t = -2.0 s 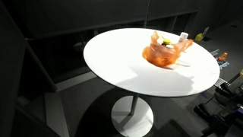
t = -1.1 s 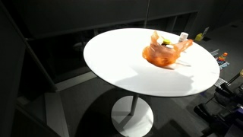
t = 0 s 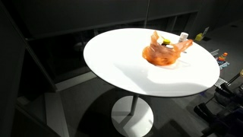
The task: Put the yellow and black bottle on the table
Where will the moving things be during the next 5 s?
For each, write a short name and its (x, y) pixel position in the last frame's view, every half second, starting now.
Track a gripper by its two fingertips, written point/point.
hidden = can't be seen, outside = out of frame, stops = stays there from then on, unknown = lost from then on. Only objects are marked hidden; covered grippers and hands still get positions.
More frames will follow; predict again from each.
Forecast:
gripper: outside outside outside (210, 11)/(203, 10) (195, 22)/(188, 21) (190, 24)/(182, 24) (187, 28)/(180, 29) (180, 35)/(173, 37) (172, 39)/(166, 42) (166, 41)/(162, 44) (164, 42)/(163, 42)

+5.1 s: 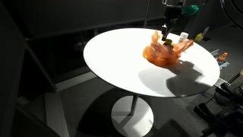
yellow and black bottle: (165, 49) (164, 49) (164, 49) (164, 49) (165, 45) (166, 38) (172, 24) (177, 21) (176, 28) (174, 36) (171, 42)
gripper: (164, 41)/(163, 41) (168, 33)/(165, 34) (173, 34)/(167, 37) (172, 39)/(166, 42) (170, 42)/(167, 44) (171, 32)/(168, 34) (180, 16)/(176, 17) (185, 15)/(181, 15) (182, 25)/(178, 25) (179, 32)/(175, 33) (176, 37)/(172, 37)

